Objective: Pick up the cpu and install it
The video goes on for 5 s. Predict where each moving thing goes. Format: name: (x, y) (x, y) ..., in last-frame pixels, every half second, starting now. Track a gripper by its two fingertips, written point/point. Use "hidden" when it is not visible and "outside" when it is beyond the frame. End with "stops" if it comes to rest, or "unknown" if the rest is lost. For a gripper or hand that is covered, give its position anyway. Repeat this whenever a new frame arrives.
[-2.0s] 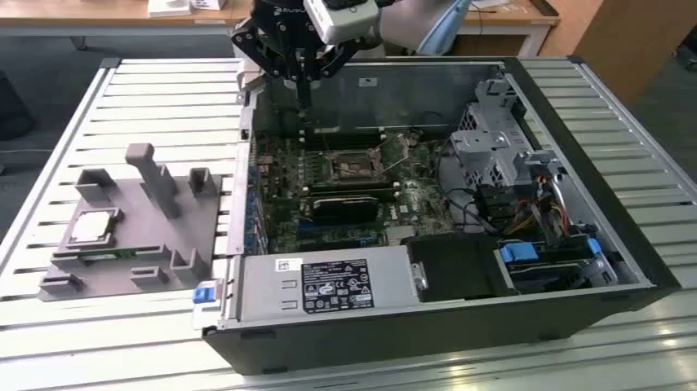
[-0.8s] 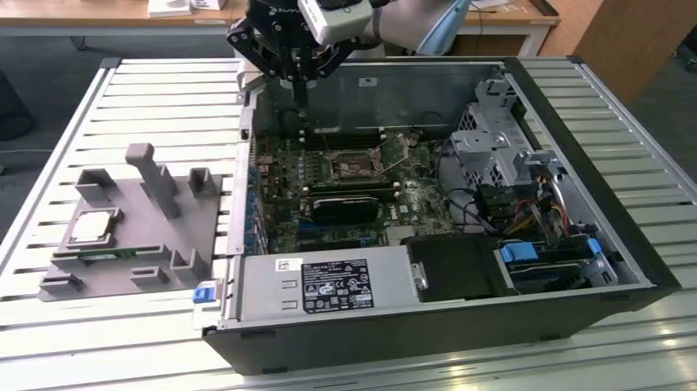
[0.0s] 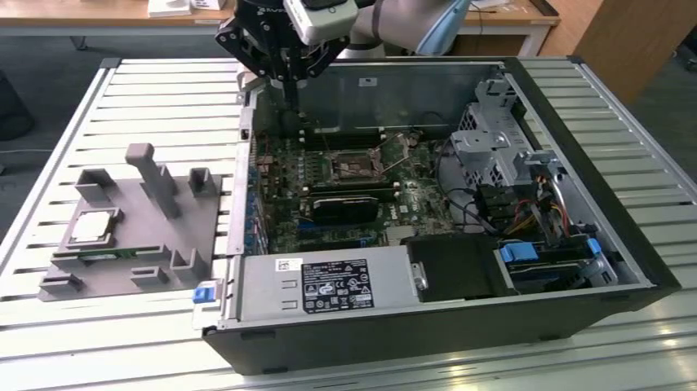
gripper: (295, 111)/(294, 111) (290, 111)/(290, 111) (279, 111)/(279, 111) (269, 112)/(269, 112) (262, 112)/(261, 112) (255, 112)/(254, 112) (248, 112)/(248, 112) (244, 112)/(243, 112) (239, 113)/(239, 113) (235, 113)/(234, 113) (230, 113)/(230, 113)

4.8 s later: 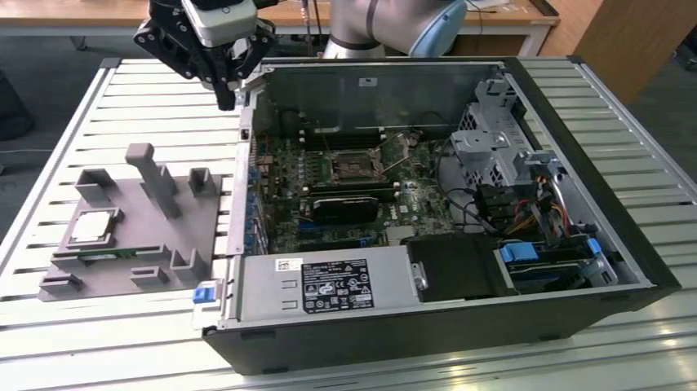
gripper: (232, 113)/(232, 113) (228, 113)/(227, 113) (223, 113)/(222, 113) (218, 113)/(217, 113) (214, 113)/(213, 113) (209, 113)/(209, 113) (205, 114)/(204, 114) (200, 114)/(200, 114) (196, 114)/(195, 114) (191, 114)/(191, 114) (186, 114)/(186, 114)

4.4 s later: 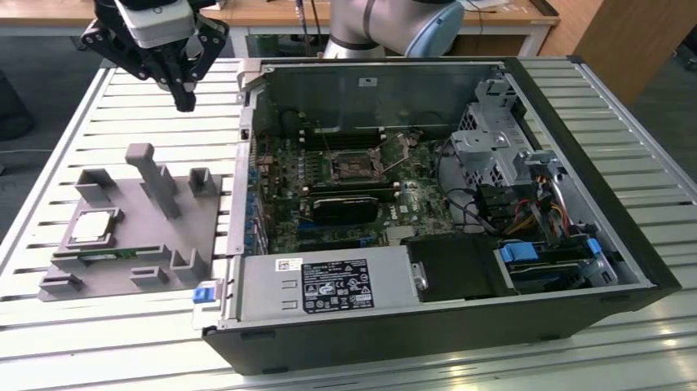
gripper: (192, 114)/(192, 114) (187, 114)/(187, 114) (182, 114)/(182, 114) (178, 115)/(177, 115) (173, 115)/(173, 115) (168, 115)/(168, 115) (162, 115)/(162, 115) (155, 116)/(155, 116) (149, 116)/(149, 116) (142, 116)/(142, 116) (135, 116)/(134, 116)

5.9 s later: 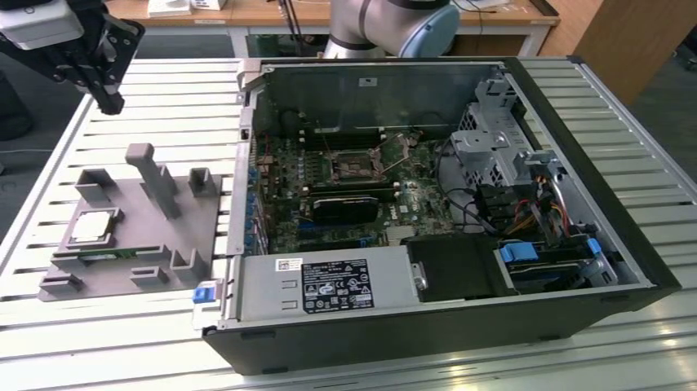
gripper: (120, 117)/(120, 117) (112, 117)/(112, 117) (104, 117)/(103, 117) (95, 118)/(95, 118) (88, 118)/(87, 118) (80, 118)/(79, 118) (71, 118)/(71, 118) (63, 119)/(62, 119) (53, 119)/(53, 119) (44, 120)/(43, 120) (33, 121)/(33, 121)

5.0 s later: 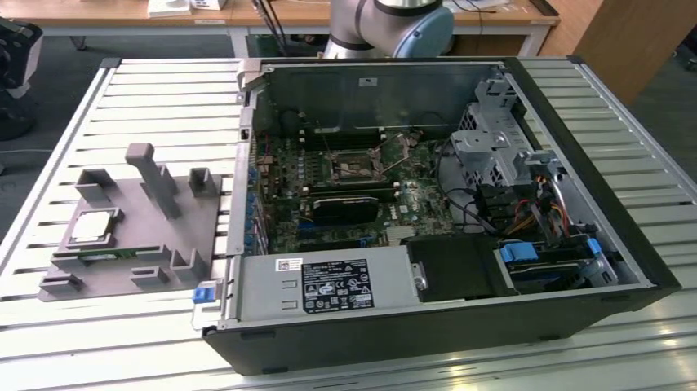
gripper: (33, 121)/(33, 121) (24, 121)/(23, 121) (13, 122)/(13, 122) (8, 122)/(8, 122) (9, 123)/(8, 123) (10, 125)/(10, 125) (12, 127)/(12, 127) (14, 130)/(14, 130) (25, 136)/(12, 136) (37, 143)/(1, 143) (45, 145)/outside

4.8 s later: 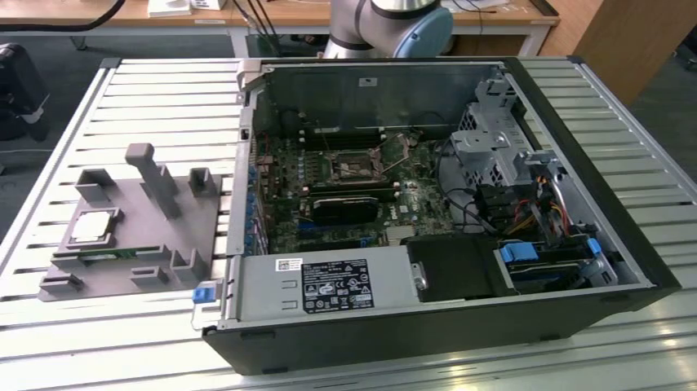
gripper: (42, 144)/outside (50, 146)/outside (53, 149)/outside (56, 153)/outside (59, 158)/outside (63, 163)/(4, 163) (66, 166)/(7, 166) (67, 168)/(9, 168) (69, 172)/(10, 173) (72, 176)/(14, 178) (74, 177)/(16, 180)

